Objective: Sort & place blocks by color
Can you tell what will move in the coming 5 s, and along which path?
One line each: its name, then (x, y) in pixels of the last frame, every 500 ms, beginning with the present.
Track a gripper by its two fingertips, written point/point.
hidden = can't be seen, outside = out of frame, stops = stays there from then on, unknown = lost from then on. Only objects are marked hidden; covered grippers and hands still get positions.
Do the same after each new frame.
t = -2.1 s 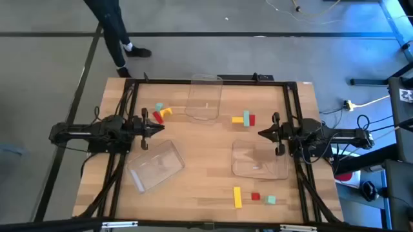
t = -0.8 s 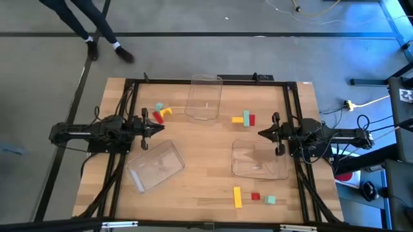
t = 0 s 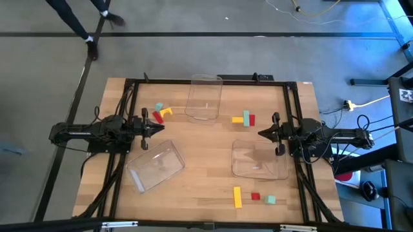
robot's right gripper: (258, 134)/(258, 133) (258, 134)/(258, 133) (258, 134)/(258, 133) (258, 134)/(258, 133) (258, 134)/(258, 133) (258, 134)/(258, 133) (258, 134)/(258, 133) (258, 134)/(258, 133) (258, 134)/(258, 133) (258, 134)/(258, 133) (267, 127)/(266, 126)

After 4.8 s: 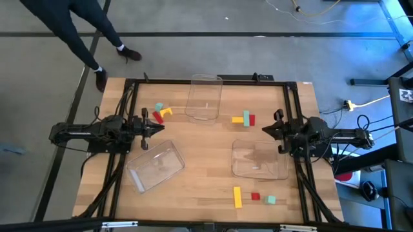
robot's left gripper: (165, 127)/(165, 129) (165, 127)/(165, 129) (165, 127)/(165, 128) (165, 127)/(165, 128) (163, 123)/(164, 124) (167, 115)/(167, 115) (175, 113)/(175, 113) stops
robot's right gripper: (263, 129)/(263, 128) (269, 112)/(269, 109) (259, 99)/(266, 94) (252, 113)/(259, 109) (253, 116)/(253, 116) (250, 115)/(250, 115) (250, 117)/(250, 117) (257, 117)/(257, 117) (255, 114)/(256, 114) (254, 116)/(264, 115) (252, 119)/(263, 119)

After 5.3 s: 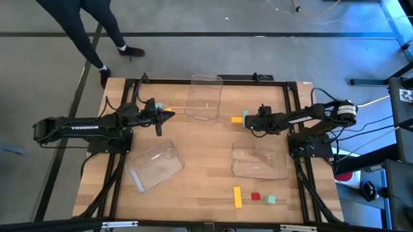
short red block: hidden (247, 117) (238, 117) (237, 136) (243, 155) hidden hidden hidden (248, 166) stops
robot's right gripper: (254, 118)/(264, 118) (255, 117)/(260, 116) (228, 119)/(230, 115) (228, 142)/(228, 136) (246, 166)/(247, 161) (244, 167)/(246, 161) (245, 169)/(247, 159) (253, 154)/(256, 142) (235, 135)/(237, 126) (234, 124)/(235, 115) (233, 124)/(235, 115)

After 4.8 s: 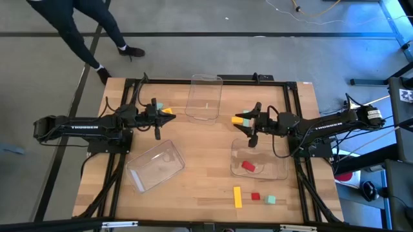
long red block: hidden hidden hidden hidden (157, 117) hidden hidden hidden hidden hidden (183, 105)
robot's left gripper: (176, 117)/(176, 117) (176, 116)/(176, 116) (176, 116)/(176, 116) (173, 109)/(175, 115) (160, 115)/(158, 122) (161, 119)/(157, 124) (162, 119)/(157, 123) (161, 120)/(156, 124) (159, 120)/(158, 121) (165, 111)/(164, 112) (182, 101)/(182, 103)

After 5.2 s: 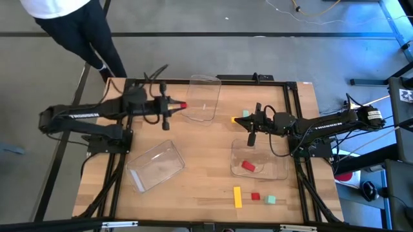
long red block: (183, 105) (185, 115) (185, 117) (190, 121) (196, 127) (202, 131) (206, 129) (211, 127) (217, 124) (225, 121) (227, 121)
robot's left gripper: (186, 105)/(186, 107) (182, 113)/(182, 115) (184, 115)/(185, 117) (185, 117)/(185, 119) (195, 124)/(195, 126) (203, 129)/(202, 131) (204, 127)/(204, 129) (203, 126)/(203, 131) (185, 119)/(186, 124) (174, 119)/(174, 124) (174, 119)/(174, 124)
robot's right gripper: (234, 120)/(234, 120) (234, 120)/(234, 120) (228, 125)/(228, 124) (210, 131)/(212, 119) (203, 136)/(204, 124) (202, 138)/(203, 126) (202, 135)/(203, 128) (204, 132)/(204, 130) (218, 126)/(218, 124) (225, 124)/(226, 121) (225, 124)/(226, 121)

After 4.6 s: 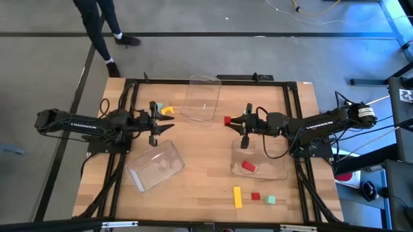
long red block: (227, 121) (227, 121) (227, 124) (233, 138) (250, 154) (258, 156) stops
robot's right gripper: (225, 124)/(226, 121) (225, 124)/(226, 121) (225, 125)/(226, 122) (227, 149)/(226, 146) (256, 157)/(257, 155) (260, 159)/(261, 156) (254, 159)/(255, 153) (250, 136)/(252, 131) (235, 124)/(236, 118) stops

